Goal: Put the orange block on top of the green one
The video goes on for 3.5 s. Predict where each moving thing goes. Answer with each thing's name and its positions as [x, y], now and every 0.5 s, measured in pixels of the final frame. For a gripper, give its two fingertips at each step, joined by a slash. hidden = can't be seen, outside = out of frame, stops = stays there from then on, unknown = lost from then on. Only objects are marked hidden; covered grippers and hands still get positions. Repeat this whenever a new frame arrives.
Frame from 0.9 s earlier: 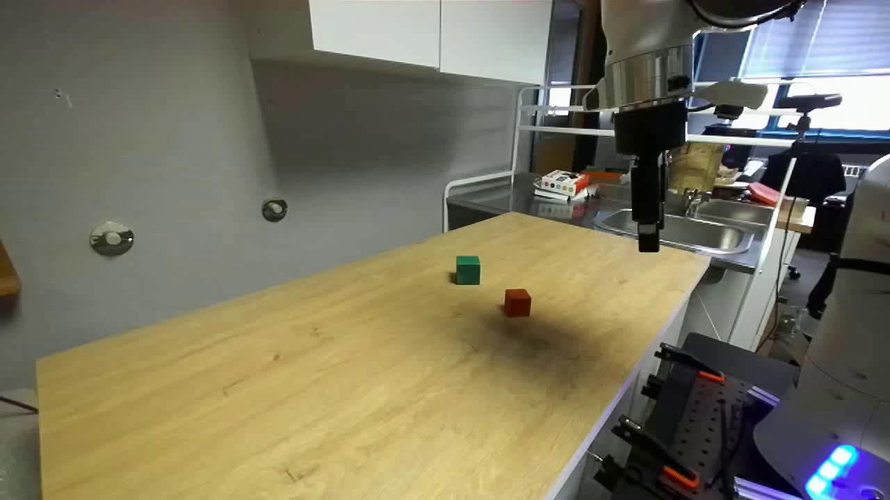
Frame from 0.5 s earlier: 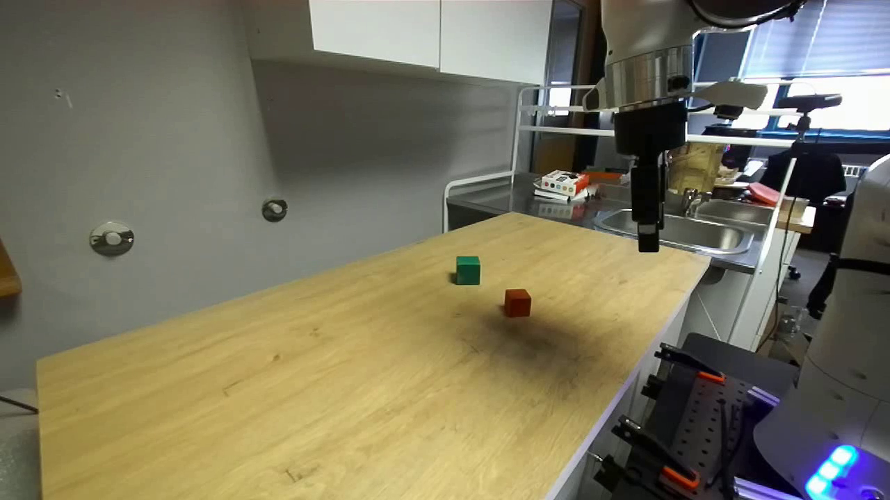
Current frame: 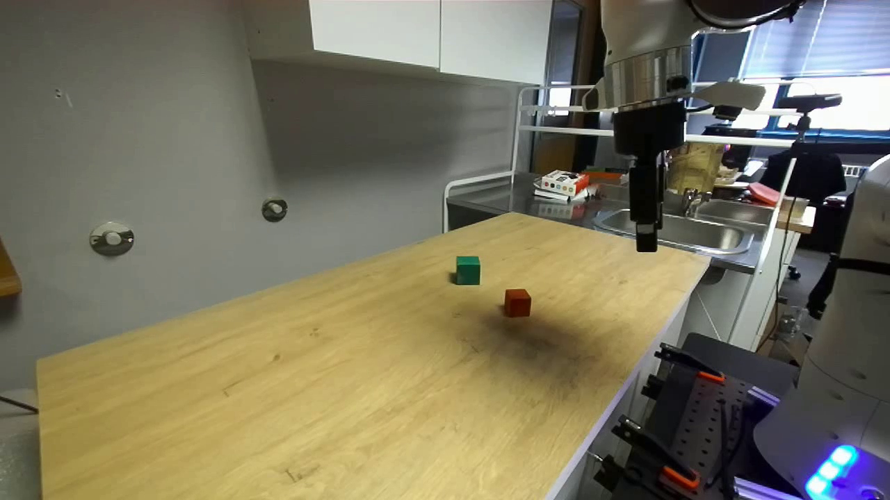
orange block: [517, 303] [517, 303] [517, 303] [517, 303] [516, 302] [506, 295] [487, 257] [478, 240]
gripper: [652, 226]/[646, 246] [601, 228]/[585, 243] [556, 256]/[533, 268] [535, 280]/[508, 292] [523, 304]/[500, 314] [506, 296]/[492, 301] [488, 259]/[475, 264] [480, 240]/[467, 245]

